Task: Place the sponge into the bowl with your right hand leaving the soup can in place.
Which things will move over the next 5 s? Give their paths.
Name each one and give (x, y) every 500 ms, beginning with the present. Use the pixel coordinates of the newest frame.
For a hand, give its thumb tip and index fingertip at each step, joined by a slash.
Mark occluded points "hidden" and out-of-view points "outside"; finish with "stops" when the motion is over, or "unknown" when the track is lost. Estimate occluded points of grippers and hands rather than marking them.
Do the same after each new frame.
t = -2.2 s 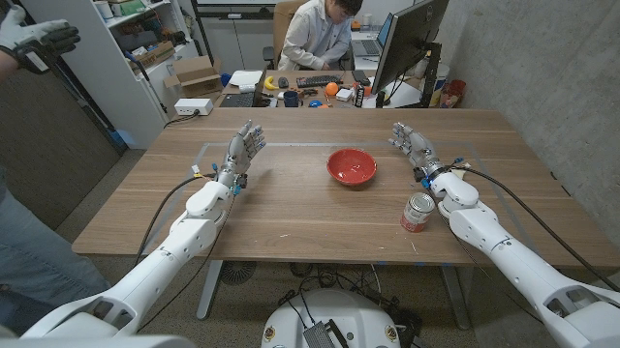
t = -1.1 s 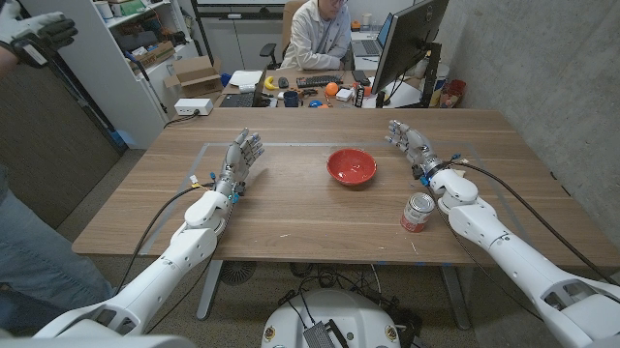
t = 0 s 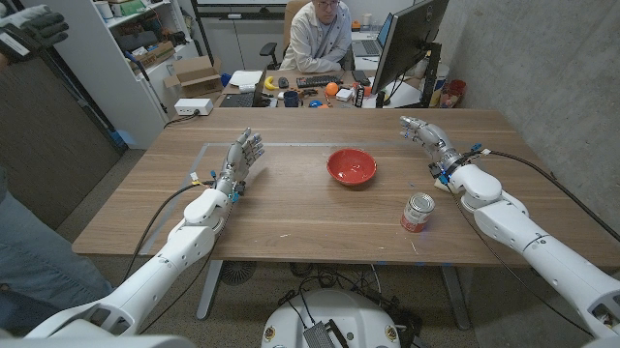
right robot hand: (404, 122)/(401, 117) (408, 125)/(409, 119) (409, 133)/(413, 121) (412, 141)/(417, 125) (416, 150)/(421, 129) (421, 159)/(428, 133) (429, 167)/(433, 139) (433, 175)/(440, 145) (435, 181)/(446, 148) (435, 183)/(451, 151) (437, 188)/(454, 157)

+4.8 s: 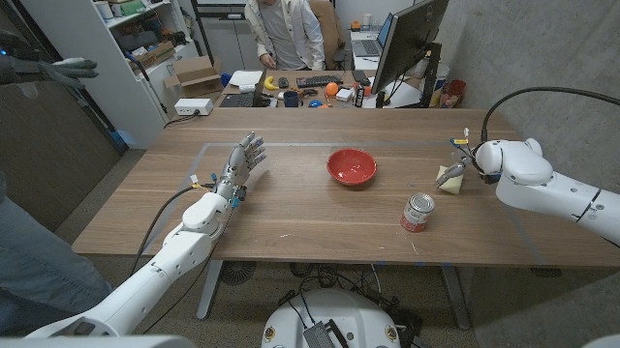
yellow sponge: (449, 180) (449, 180) (449, 180) (448, 181) (450, 179) (454, 178) (452, 178) (450, 178) (449, 175) (449, 166) (444, 158)
right robot hand: (436, 186)/(452, 155) (438, 190)/(456, 159) (440, 194)/(457, 165) (439, 194)/(455, 168) (445, 189)/(456, 170) (452, 188)/(458, 172) (451, 188)/(457, 173) (449, 186)/(455, 172) (449, 182)/(455, 169) (450, 173)/(454, 160) (444, 166)/(449, 152)

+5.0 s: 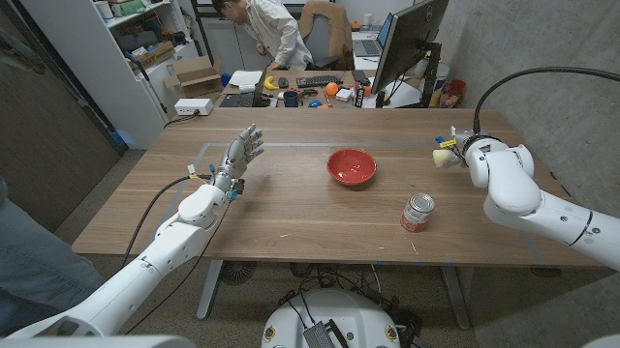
yellow sponge: (444, 158) (434, 152) (424, 148) (410, 145) (400, 143) (390, 140) (378, 140) (367, 140) (360, 142) (356, 145) (351, 149)
left robot hand: (254, 124)/(261, 130) (252, 122)/(259, 129) (250, 120)/(257, 126) (249, 119)/(257, 125) (248, 118)/(256, 124) (248, 117)/(255, 123) (247, 115)/(254, 121) (246, 114)/(253, 119) (247, 114)/(254, 119) stops
right robot hand: (444, 166)/(449, 152) (434, 159)/(439, 145) (424, 155)/(428, 141) (412, 152)/(415, 138) (402, 149)/(406, 136) (393, 147)/(396, 133) (381, 146)/(384, 133) (370, 145)/(372, 133) (364, 147)/(365, 135) (360, 151)/(361, 138) (355, 154)/(356, 141)

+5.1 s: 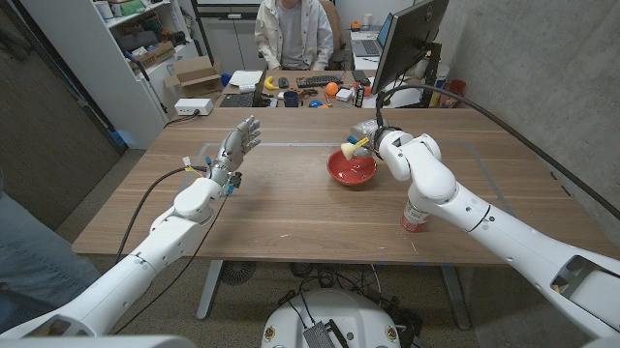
yellow sponge: (351, 150) (350, 153) (349, 156) (348, 158) (346, 160) (342, 164) (341, 167) stops
left robot hand: (252, 116)/(259, 121) (253, 118)/(259, 122) (255, 119)/(260, 123) (255, 119)/(259, 123) (256, 120)/(259, 124) (256, 120)/(259, 124) (256, 120)/(258, 124) (256, 121)/(258, 125) (258, 122)/(260, 126) (261, 123)/(263, 126) (263, 123)/(265, 127)
right robot hand: (355, 155)/(356, 142) (354, 158)/(355, 145) (353, 161)/(354, 148) (351, 163)/(352, 151) (349, 164)/(350, 153) (345, 168)/(346, 156) (344, 171)/(345, 159) (346, 172)/(347, 160) stops

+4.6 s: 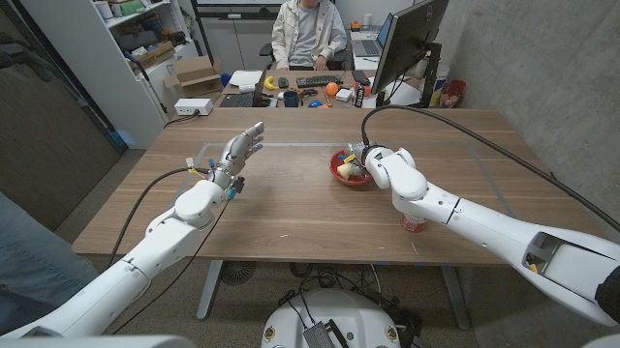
right robot hand: (350, 174)/(350, 162) (347, 175)/(348, 162) (344, 175)/(346, 161) (344, 174)/(346, 160) (344, 173)/(346, 159) (345, 172)/(346, 159) (347, 174)/(346, 157) (349, 173)/(345, 154) (350, 172)/(344, 148) (350, 163)/(343, 140) (350, 151)/(341, 128)

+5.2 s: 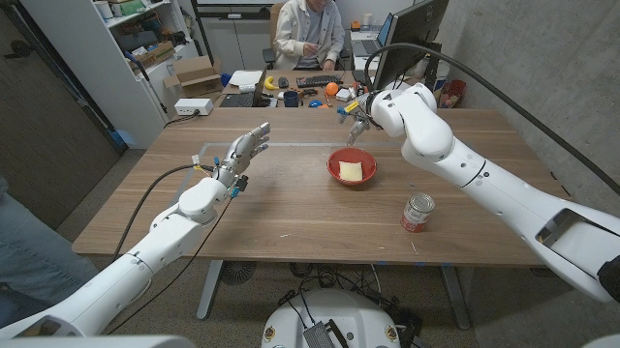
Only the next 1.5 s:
robot's right hand: (346, 131) (346, 120) (347, 118) unknown

